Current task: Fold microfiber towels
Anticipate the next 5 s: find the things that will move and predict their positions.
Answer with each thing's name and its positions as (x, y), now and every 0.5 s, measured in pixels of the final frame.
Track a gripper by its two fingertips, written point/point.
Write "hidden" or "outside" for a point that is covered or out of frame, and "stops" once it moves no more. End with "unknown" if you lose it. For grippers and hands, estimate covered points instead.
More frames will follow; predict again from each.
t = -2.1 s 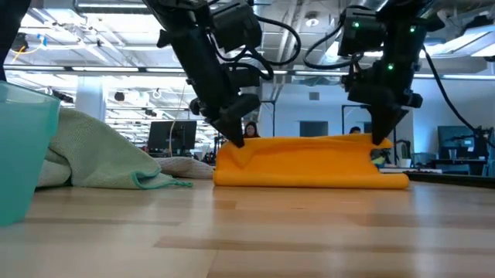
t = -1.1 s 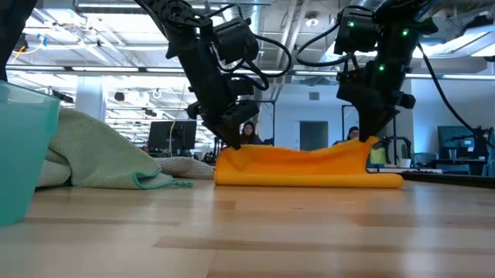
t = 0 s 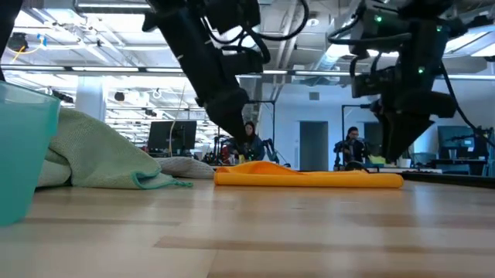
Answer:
orange microfiber towel: (302, 177) (302, 177) (301, 177) (295, 176) (273, 172) (257, 169) (246, 167) (235, 165) (230, 164) (230, 167) (230, 169)
robot's left gripper: (239, 133)/(244, 140) (234, 105)/(239, 109) (230, 101)/(234, 106) (219, 105)/(223, 110) (199, 89)/(205, 92) (187, 74)/(195, 75) (183, 77)/(189, 78) (181, 77)/(188, 79) (181, 77)/(188, 79) (181, 77)/(188, 79) (156, 81)/(159, 86)
robot's right gripper: (391, 161)/(384, 157) (395, 188)/(388, 182) (389, 186)/(385, 179) (382, 184)/(382, 183) (324, 147)/(324, 146) (265, 149)/(265, 149) (224, 140)/(225, 140) (200, 133)/(200, 132) (201, 134)/(201, 132) (200, 137)/(201, 129) (242, 134)/(239, 128)

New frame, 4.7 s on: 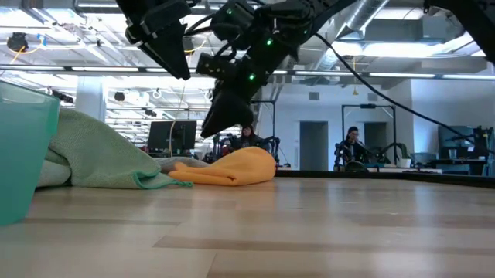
orange microfiber towel: (230, 169) (230, 169) (230, 169) (230, 169) (230, 169) (230, 169) (221, 167) (187, 149) (95, 122) (43, 125) (16, 90)
robot's left gripper: (181, 77)/(188, 79) (144, 91)/(146, 95) (179, 126)/(174, 132) (212, 158)/(207, 168) (219, 166)/(215, 175) (216, 176)/(214, 184) (215, 169)/(215, 170) (180, 121)/(180, 121) (62, 56)/(62, 56) outside outside
robot's right gripper: (203, 136)/(204, 127) (274, 130)/(269, 126) (319, 108)/(312, 108) (333, 98)/(322, 99) (335, 97)/(324, 98) (335, 97)/(324, 98) (341, 93)/(331, 92) (359, 62)/(346, 66) (364, 49)/(350, 53) (357, 45)/(345, 50) (366, 32)/(349, 45)

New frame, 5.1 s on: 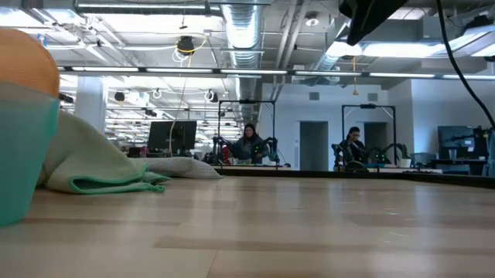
orange microfiber towel: (12, 81) (2, 76) hidden hidden hidden hidden hidden hidden hidden hidden hidden
robot's left gripper: outside outside outside outside outside (1, 54)/outside (142, 94)/(145, 97) (171, 117)/(176, 120) (178, 143)/(183, 147) (177, 155)/(182, 158) (173, 155)/(178, 160)
robot's right gripper: (366, 32)/(349, 45) (368, 29)/(350, 43) (377, 20)/(355, 39) (377, 20)/(355, 39) (375, 20)/(354, 38) (372, 32)/(350, 48) (374, 36)/(351, 51) (375, 35)/(352, 50) (359, 42)/(341, 52) stops

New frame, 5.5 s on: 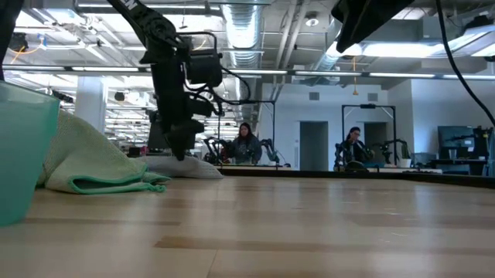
gray microfiber towel: (176, 167) (207, 167) (236, 164) (237, 166) (238, 170) (238, 171) (238, 171) (239, 172) (239, 172) (240, 172) (241, 159)
robot's left gripper: (181, 158)/(181, 158) (215, 150)/(215, 150) (247, 130)/(247, 130) (248, 129)/(249, 128) (245, 130)/(246, 129) (211, 115)/(211, 114) (203, 110)/(203, 108) (200, 112)/(200, 110) (198, 113)/(198, 112) (185, 133)/(184, 133) (181, 154)/(179, 158)
robot's right gripper: (355, 41)/(338, 51) (355, 42)/(338, 51) (355, 42)/(339, 52) (355, 42)/(339, 52) (353, 62)/(336, 70) (328, 138)/(315, 136) (310, 169)/(301, 167) (307, 199)/(299, 193) (313, 202)/(311, 199) (315, 187)/(315, 187) (296, 111)/(296, 112)

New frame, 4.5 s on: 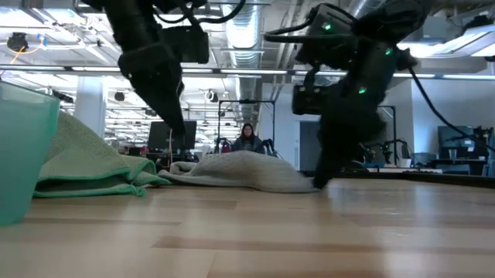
gray microfiber towel: (240, 172) (241, 159) (243, 151) (245, 151) (245, 151) (245, 151) (245, 143) (245, 132) (249, 121) (269, 119) (267, 124)
robot's left gripper: (185, 133)/(184, 133) (181, 154)/(179, 158) (183, 154)/(183, 159) (195, 159)/(197, 163) (197, 171)/(200, 177) (194, 178)/(196, 181) (205, 151)/(205, 151) (213, 73)/(213, 73) (216, 53)/(216, 53) (226, 33)/(226, 33) (198, 51)/(198, 51)
robot's right gripper: (315, 187)/(315, 187) (296, 111)/(296, 112) (292, 102)/(292, 102) (290, 101)/(290, 102) (288, 100)/(288, 100) (287, 99)/(288, 99) (306, 82)/(307, 82) (319, 64)/(320, 64) (318, 52)/(319, 52) (328, 50)/(328, 50) (362, 66)/(362, 67)

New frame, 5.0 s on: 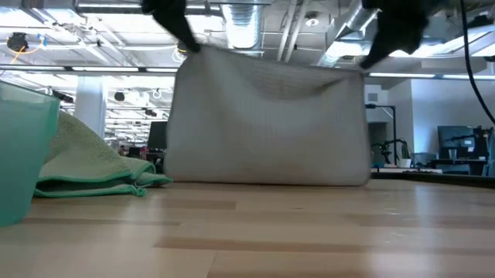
gray microfiber towel: (267, 124) (270, 144) (270, 159) (265, 161) (262, 162) (259, 165) (256, 169) (258, 172) (262, 177) stops
robot's left gripper: (198, 51)/(198, 51) (164, 88)/(164, 88) (156, 132)/(156, 132) (183, 128)/(183, 128) (193, 127)/(193, 127) (198, 129)/(198, 129) (197, 130)/(198, 130) (197, 131)/(203, 134) (204, 117)/(209, 121) (205, 105)/(209, 108) (200, 96)/(205, 97)
robot's right gripper: (362, 66)/(362, 67) (404, 95)/(404, 96) (414, 152)/(414, 153) (372, 155)/(373, 155) (352, 147)/(352, 147) (348, 146)/(348, 146) (343, 145)/(346, 144) (339, 146)/(347, 143) (353, 159)/(348, 154) (363, 190)/(358, 183) (359, 180)/(359, 180)

